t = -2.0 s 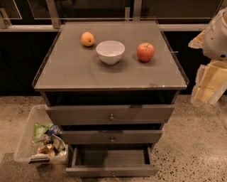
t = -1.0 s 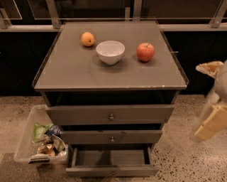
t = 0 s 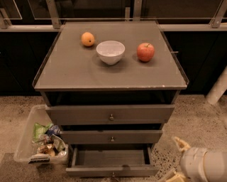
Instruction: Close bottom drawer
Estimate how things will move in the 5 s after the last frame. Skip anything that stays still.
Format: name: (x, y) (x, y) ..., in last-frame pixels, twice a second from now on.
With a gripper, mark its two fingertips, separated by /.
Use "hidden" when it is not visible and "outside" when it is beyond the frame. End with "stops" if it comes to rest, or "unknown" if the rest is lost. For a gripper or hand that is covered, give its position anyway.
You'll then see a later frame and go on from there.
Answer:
robot gripper with yellow fingers: (173, 138)/(158, 181) (174, 142)/(157, 181) (176, 144)/(157, 181) (177, 145)/(156, 176) (178, 151)/(157, 176) (177, 154)/(158, 178) (177, 157)/(158, 180) (169, 163)/(155, 181) (162, 169)/(153, 181) (161, 169)/(152, 181) (158, 171)/(151, 181)

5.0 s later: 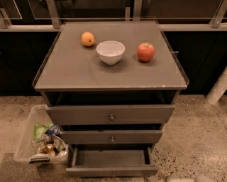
grey drawer with metal knob: (112, 162) (112, 162) (112, 162) (112, 161) (112, 160) (112, 156) (112, 154) (112, 153) (112, 151) stops
robot gripper with yellow fingers: (158, 171)/(151, 181) (152, 174)/(148, 181) (149, 176)/(146, 180) (146, 176)/(145, 178) (142, 173)/(141, 175) (139, 167)/(138, 169) (134, 160)/(134, 162) (132, 156)/(131, 159) (130, 153)/(129, 155) (129, 152)/(128, 154) (135, 158)/(134, 160)

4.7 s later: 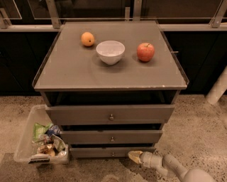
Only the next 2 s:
robot gripper with yellow fingers: (129, 152)/(128, 154) (138, 161)/(137, 163) (142, 164)/(139, 168) (143, 164)/(138, 170) (144, 164)/(138, 172)

